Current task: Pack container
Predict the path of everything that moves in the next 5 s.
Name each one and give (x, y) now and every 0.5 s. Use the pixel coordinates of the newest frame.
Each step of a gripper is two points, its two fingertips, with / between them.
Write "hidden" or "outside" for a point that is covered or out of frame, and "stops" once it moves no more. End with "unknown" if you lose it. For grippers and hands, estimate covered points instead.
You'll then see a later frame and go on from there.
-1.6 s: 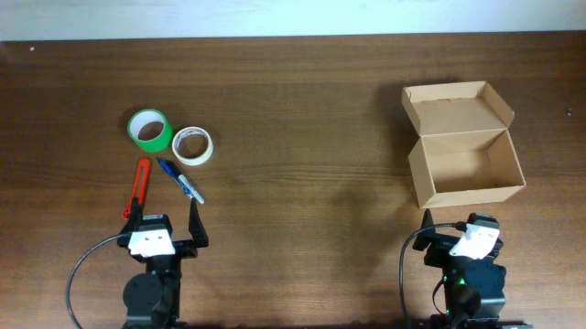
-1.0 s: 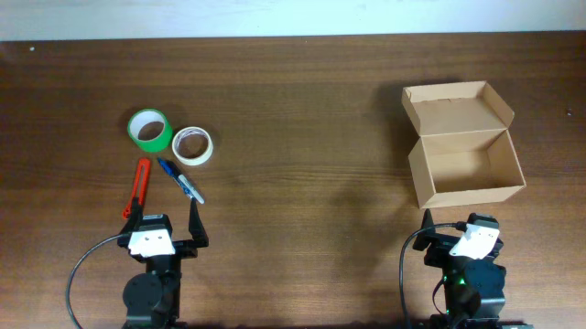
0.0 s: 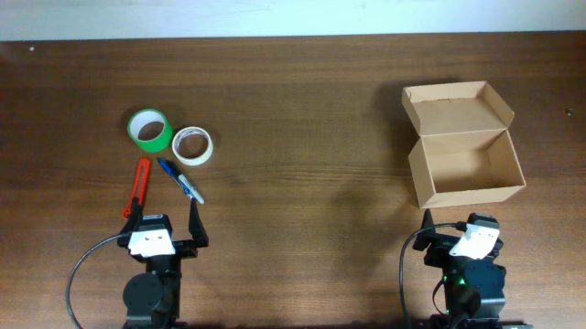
open cardboard box: (463, 146) (463, 146) (463, 146) (463, 146) (463, 146) (463, 146) (463, 146) (463, 145) (460, 135) (455, 118) (383, 60)
robot's left gripper: (141, 207)/(190, 200) (141, 207)/(190, 200) (64, 162)/(125, 146) outside/(59, 55) (20, 100)/(73, 84) stops
robot's right gripper: (428, 211)/(476, 220) (430, 206)/(479, 214) (461, 180)/(515, 192) (565, 87)/outside (528, 125)/(571, 153) (521, 160)/(571, 175) (511, 151)/(548, 154) (499, 161)/(535, 161) (498, 172)/(499, 172) (487, 160)/(487, 160) (418, 101)/(418, 101)

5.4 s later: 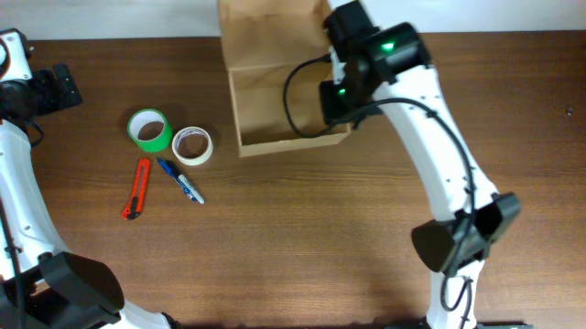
open cardboard box: (284, 76) (266, 93) (258, 103) (264, 105) (272, 96) (275, 105) stops
robot's left gripper: (19, 100)/(72, 84) (19, 100)/(72, 84) (19, 100)/(72, 85) (19, 100)/(72, 84) (19, 100)/(72, 84) (19, 101)/(72, 85) (19, 100)/(72, 84) (19, 100)/(72, 85) (20, 100)/(72, 85) (32, 101)/(82, 85) (75, 111)/(104, 99)
robot's right gripper: (337, 116)/(338, 116) (322, 114)/(323, 114) (317, 117)/(317, 117) (316, 118)/(316, 118) (322, 118)/(322, 118) (317, 130)/(330, 125) (316, 132)/(333, 126) (332, 80)/(365, 68) (521, 57)/(570, 68) (569, 71)/outside (565, 69)/outside

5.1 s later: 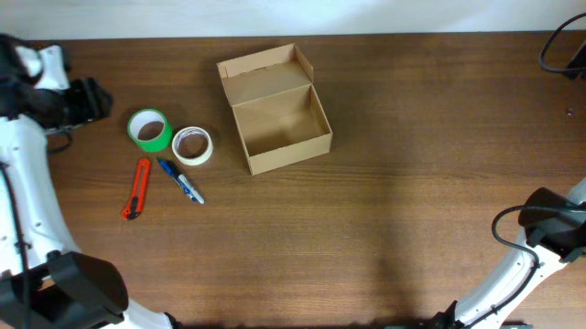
green tape roll: (149, 130) (149, 130) (149, 130) (149, 130) (144, 131) (152, 115) (188, 48) (230, 74) (272, 99) (292, 110) (297, 111)
robot's left gripper: (87, 113)/(117, 102) (102, 116)/(143, 109) (103, 133)/(139, 124) (111, 142)/(141, 135) (127, 136)/(128, 135) (123, 122)/(124, 122) (188, 40)/(189, 41) (281, 66)/(281, 67) (275, 92)/(275, 92) (282, 99)/(282, 99) (285, 97)/(285, 97)

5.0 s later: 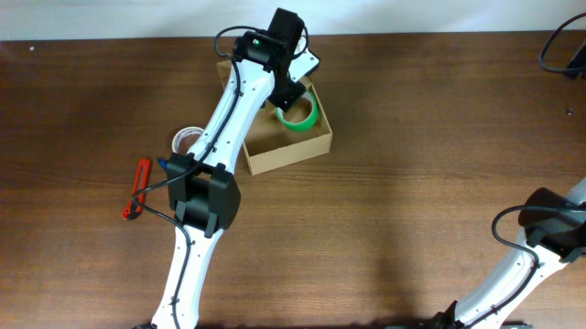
white tape roll: (192, 145) (192, 145) (192, 145) (192, 145) (192, 145) (192, 145) (192, 145) (192, 145) (186, 122) (179, 96) (173, 71)
robot's left gripper: (285, 96)/(285, 96) (285, 107)/(286, 107) (283, 105)/(289, 109) (279, 70)/(297, 84) (116, 60)/(170, 75) (126, 159)/(158, 157) (160, 135)/(184, 139) (167, 142)/(190, 146) (168, 143)/(191, 147) (177, 150)/(178, 150) (152, 81)/(152, 81)

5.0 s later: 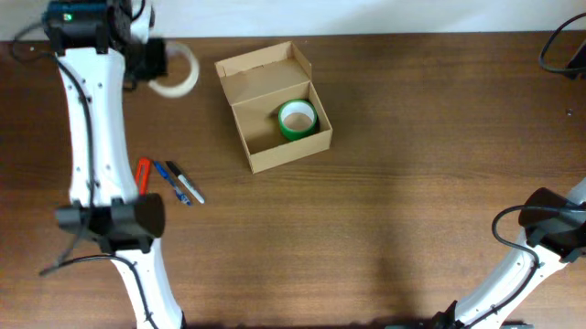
white tape roll: (172, 69) (257, 86) (294, 112) (298, 111) (299, 109) (299, 107) (298, 109) stops
robot's left gripper: (154, 74)/(154, 74) (265, 75)/(266, 75) (277, 114)/(277, 114) (281, 109)/(282, 109) (282, 106)/(283, 106) (282, 104)/(283, 104) (281, 106)/(283, 106) (271, 109)/(289, 111) (243, 69)/(269, 73) (97, 97)/(139, 96) (108, 178)/(137, 174)

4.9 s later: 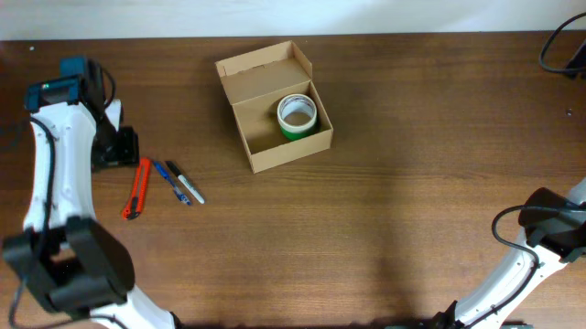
red utility knife: (137, 188) (137, 188) (137, 188) (130, 149) (135, 117) (194, 119) (252, 120) (298, 123) (293, 130) (288, 136) (286, 139)
robot's left gripper: (104, 172)/(135, 168) (131, 195)/(148, 193) (134, 192)/(149, 191) (141, 190)/(143, 190) (131, 85)/(135, 86) (290, 83)/(292, 87) (299, 122)/(300, 126) (292, 118)/(294, 122) (285, 127)/(286, 130) (284, 138)/(285, 141) (284, 141)/(286, 144)

